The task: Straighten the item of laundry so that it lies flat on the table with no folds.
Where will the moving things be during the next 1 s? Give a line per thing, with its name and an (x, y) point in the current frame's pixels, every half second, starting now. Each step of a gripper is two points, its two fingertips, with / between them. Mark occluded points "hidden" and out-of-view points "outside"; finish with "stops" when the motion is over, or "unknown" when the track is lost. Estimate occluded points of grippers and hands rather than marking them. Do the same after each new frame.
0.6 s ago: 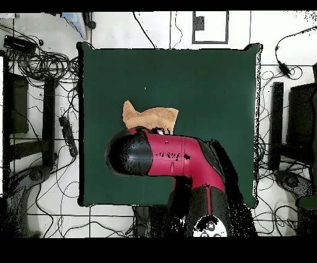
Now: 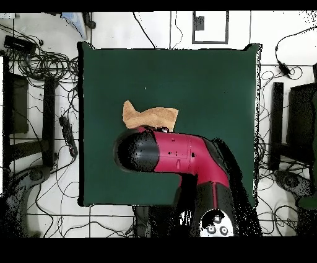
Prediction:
gripper: (150, 133)/(162, 133) (157, 128)/(169, 127) (158, 118)/(169, 118)

